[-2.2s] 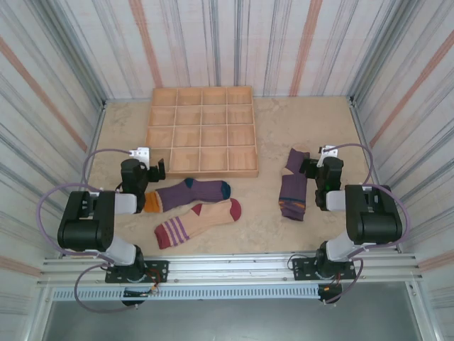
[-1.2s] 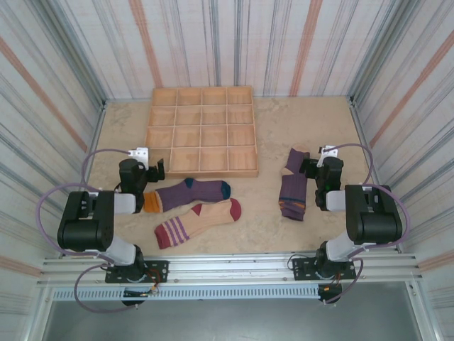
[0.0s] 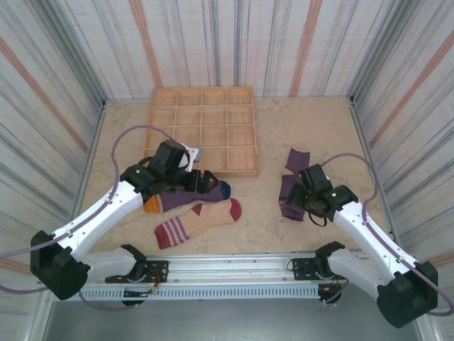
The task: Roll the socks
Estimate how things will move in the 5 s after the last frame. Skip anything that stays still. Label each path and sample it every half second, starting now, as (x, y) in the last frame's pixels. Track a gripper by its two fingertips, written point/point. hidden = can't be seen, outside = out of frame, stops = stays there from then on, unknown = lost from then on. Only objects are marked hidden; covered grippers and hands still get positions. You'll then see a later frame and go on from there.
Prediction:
purple socks with beige toes: (294, 185) (294, 185) (294, 185) (294, 185) (294, 185) (290, 185) (276, 187) (273, 187) stops
robot's left gripper: (196, 180)/(217, 182) (208, 193)/(228, 195) (222, 197)/(236, 197) (261, 213)/(271, 211) (277, 217)/(284, 214) (285, 214)/(286, 214) (251, 211)/(251, 211) (239, 210)/(245, 208) (243, 212)/(243, 212) (243, 213)/(244, 212) (234, 202)/(243, 197)
robot's right gripper: (291, 195)/(310, 204) (281, 206)/(299, 216) (261, 194)/(282, 200) (299, 181)/(320, 195) (302, 182)/(322, 197) (303, 187)/(323, 201) (273, 203)/(292, 202) (256, 216)/(272, 209) (247, 226)/(256, 220) (251, 222)/(251, 222) (254, 211)/(254, 211)

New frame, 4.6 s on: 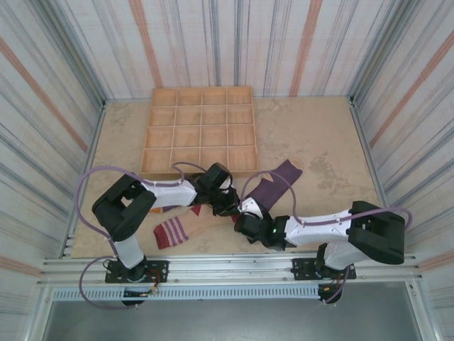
purple socks with beige toes: (270, 188) (272, 185) (272, 185) (272, 185) (274, 184) (276, 181) (276, 181) (273, 182) (272, 183) (270, 186) (270, 188)
robot's left gripper: (241, 213)/(245, 211) (233, 202)/(242, 198) (238, 202)/(245, 200) (238, 201)/(245, 200) (243, 199)/(250, 197) (248, 196)/(249, 196) (246, 195)/(246, 195) (245, 196)/(246, 196) (244, 195)/(245, 195) (244, 187)/(255, 183) (237, 190)/(249, 186)
robot's right gripper: (251, 220)/(251, 220) (255, 211)/(255, 211) (253, 212)/(254, 212) (252, 207)/(253, 207) (253, 204)/(253, 204) (254, 202)/(256, 202) (249, 205)/(263, 201) (247, 209)/(257, 201) (244, 203)/(249, 198) (244, 202)/(245, 201) (249, 200)/(250, 200)

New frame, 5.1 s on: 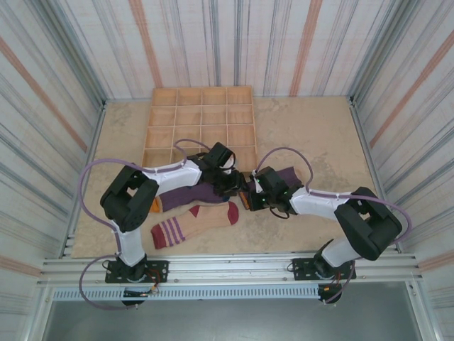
purple socks with beige toes: (271, 187) (272, 185) (273, 185) (275, 183) (273, 185) (273, 185) (273, 184) (279, 181) (280, 182) stops
robot's left gripper: (237, 194)/(248, 190) (235, 196)/(246, 192) (240, 194)/(245, 192) (246, 190)/(247, 189) (245, 193)/(246, 193) (245, 194)/(247, 194) (242, 193)/(250, 190) (239, 189)/(250, 185) (242, 188)/(252, 184) (248, 192)/(258, 188) (255, 189)/(261, 186)
robot's right gripper: (249, 200)/(250, 200) (250, 199)/(250, 199) (251, 199)/(252, 199) (246, 201)/(259, 198) (246, 208)/(259, 198) (244, 204)/(253, 196) (250, 201)/(251, 200) (253, 193)/(255, 193) (257, 194)/(258, 194) (262, 194)/(263, 194) (263, 193)/(263, 194)

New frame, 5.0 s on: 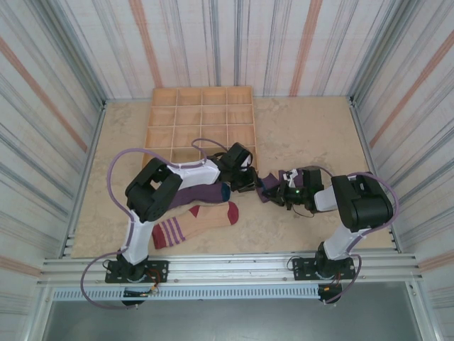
purple socks with beige toes: (282, 184) (282, 184) (272, 186) (270, 187) (269, 186) (270, 186) (274, 184) (278, 183) (279, 183) (280, 184) (272, 186)
robot's left gripper: (255, 189)/(261, 186) (256, 187)/(257, 187) (245, 192)/(246, 192) (244, 192)/(244, 192) (242, 191)/(243, 191) (235, 189)/(246, 185) (238, 185)/(249, 180) (246, 189)/(257, 185) (251, 189)/(261, 185) (256, 186)/(261, 184) (250, 187)/(252, 187)
robot's right gripper: (263, 193)/(263, 194) (261, 191)/(267, 196) (248, 205)/(261, 199) (241, 206)/(250, 197) (245, 202)/(251, 198) (250, 198)/(251, 197) (257, 192)/(259, 192) (262, 192)/(263, 193) (263, 192)/(264, 193) (263, 192)/(264, 193) (257, 190)/(264, 193)

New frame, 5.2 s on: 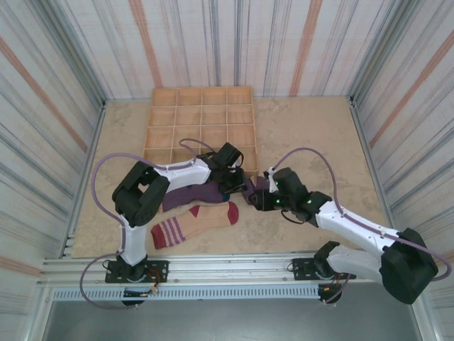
purple socks with beige toes: (267, 188) (264, 188) (263, 187) (265, 185) (269, 183) (273, 183) (276, 183) (275, 183) (260, 185) stops
robot's left gripper: (244, 190)/(245, 189) (242, 192)/(243, 191) (240, 190)/(241, 190) (233, 190)/(244, 185) (235, 183)/(245, 179) (246, 190)/(258, 186) (251, 188)/(262, 184) (254, 185)/(256, 184) (241, 190)/(243, 189) (240, 191)/(242, 190) (233, 192)/(242, 188)
robot's right gripper: (250, 198)/(262, 197) (239, 205)/(251, 196) (242, 198)/(248, 194) (249, 195)/(250, 195) (258, 191)/(258, 191) (264, 190)/(264, 191) (265, 191)/(265, 191) (262, 188)/(267, 192) (242, 197)/(257, 192) (245, 200)/(258, 193) (247, 196)/(248, 196)

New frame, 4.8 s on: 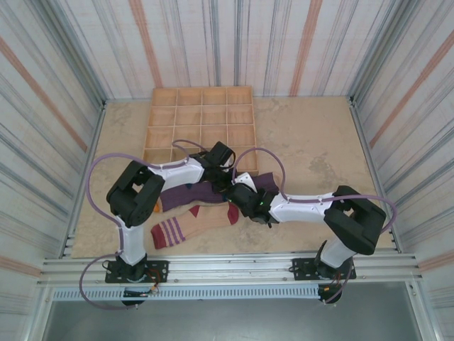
purple socks with beige toes: (256, 185) (258, 183) (263, 183) (264, 183) (262, 184) (261, 186) (260, 186) (260, 187) (262, 187) (268, 189) (274, 190)
robot's left gripper: (237, 191)/(241, 189) (234, 186)/(245, 181) (237, 187)/(247, 182) (243, 185)/(256, 182) (246, 184)/(252, 183) (247, 187)/(250, 186) (246, 192)/(249, 191) (243, 193)/(248, 191) (235, 191)/(249, 187) (234, 189)/(247, 184) (249, 188)/(262, 184)
robot's right gripper: (248, 196)/(253, 193) (252, 194)/(252, 194) (258, 194)/(258, 194) (258, 194)/(258, 194) (259, 194)/(260, 195) (250, 198)/(263, 197) (245, 205)/(259, 195) (245, 197)/(250, 194) (253, 193)/(254, 192) (261, 190)/(262, 190) (270, 191)/(270, 191)

